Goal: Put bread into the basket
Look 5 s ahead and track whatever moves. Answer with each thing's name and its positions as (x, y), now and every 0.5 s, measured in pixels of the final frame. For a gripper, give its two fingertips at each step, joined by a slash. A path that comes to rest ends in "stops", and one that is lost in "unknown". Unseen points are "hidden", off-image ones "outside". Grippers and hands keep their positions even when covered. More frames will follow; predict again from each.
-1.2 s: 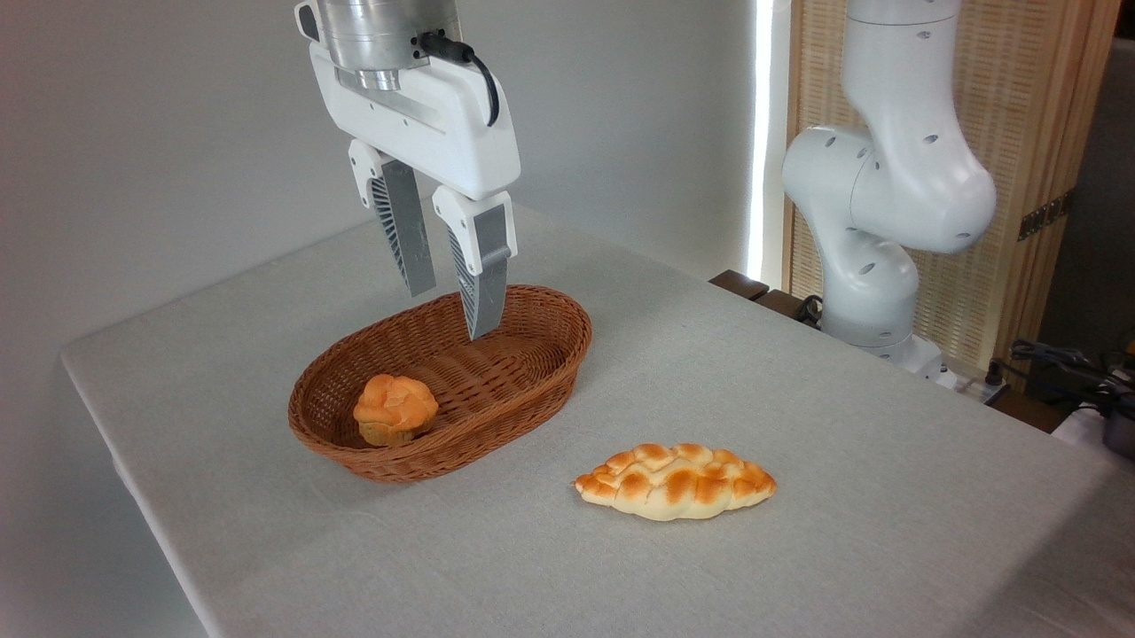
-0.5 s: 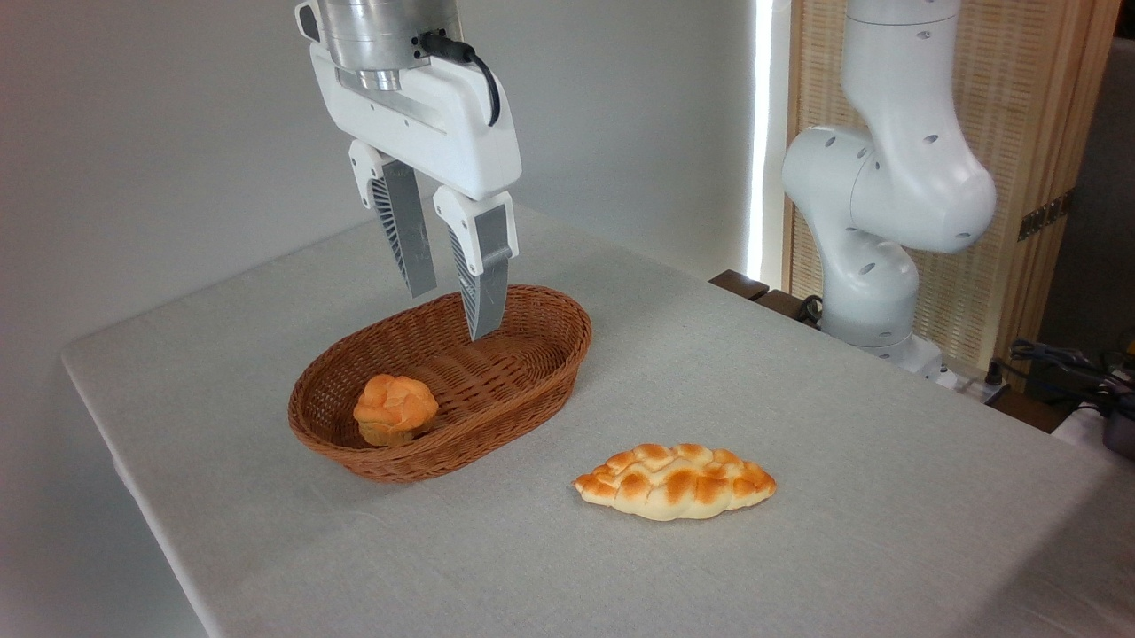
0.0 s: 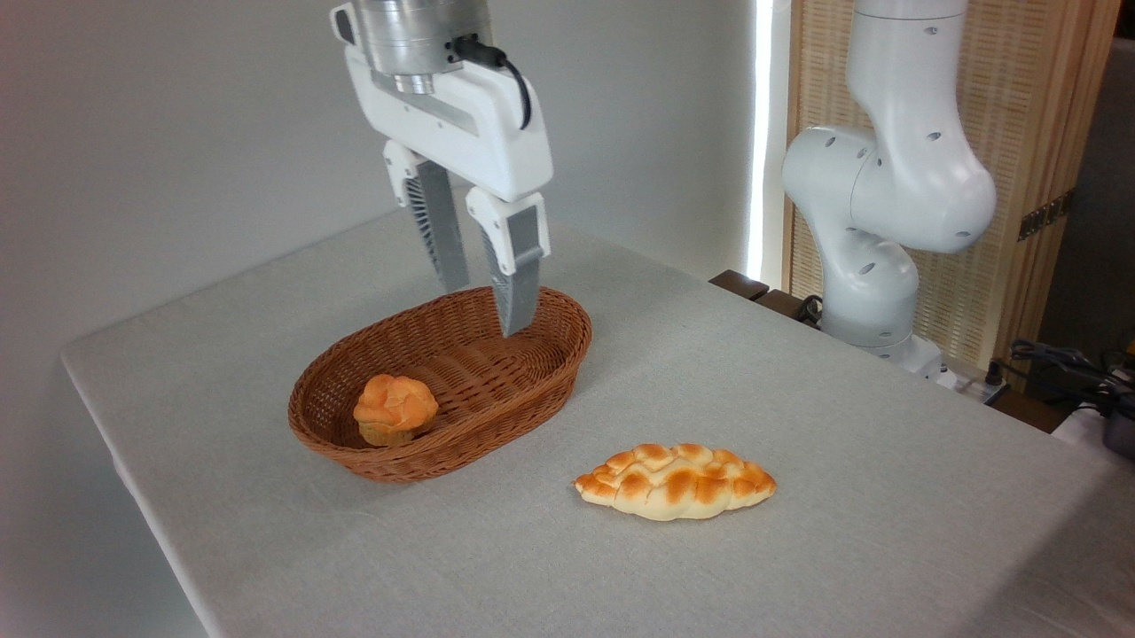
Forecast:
braided bread loaf: (676, 482) (676, 482) (676, 482) (676, 482) (676, 482) (682, 476) (688, 452) (652, 378) (514, 319) (490, 328) (495, 354)
robot gripper: (516, 333)/(456, 289) (603, 382)/(571, 329) (656, 440)/(645, 378) (660, 494)/(657, 429) (660, 508)/(663, 448) (667, 502)/(669, 449) (675, 474)/(675, 429) (644, 391)/(637, 356) (515, 327)/(495, 300) (495, 333)/(471, 308) (502, 358)/(477, 331)

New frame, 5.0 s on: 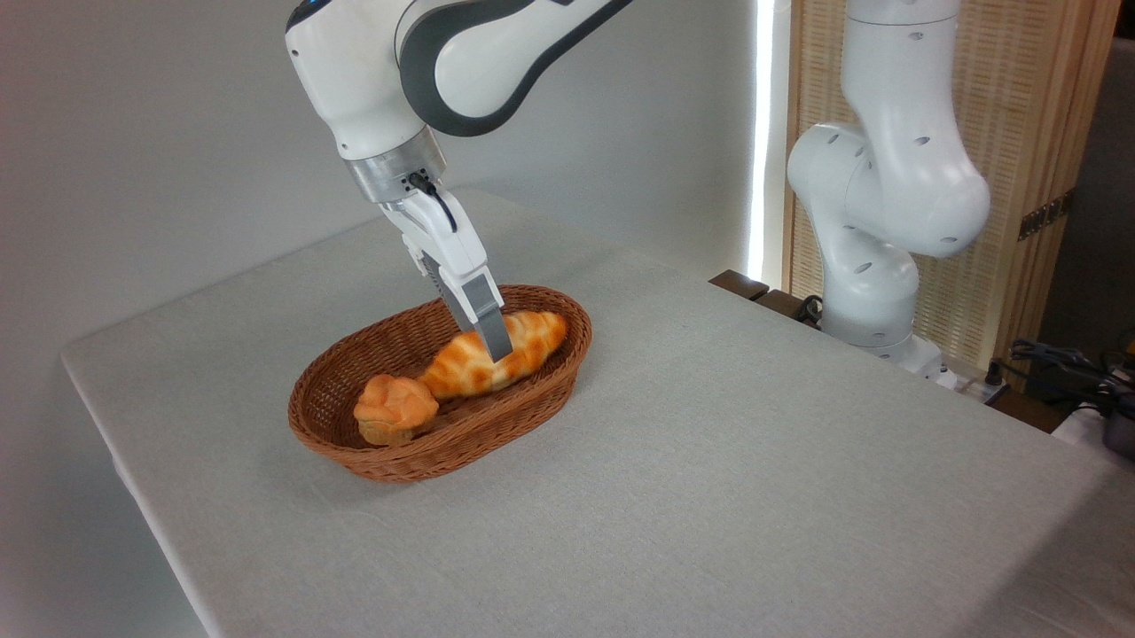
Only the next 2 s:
robot gripper: (502, 358)/(477, 331) (479, 353)/(438, 321) (472, 331)/(406, 291) (481, 330)/(415, 289) (484, 330)/(417, 291)

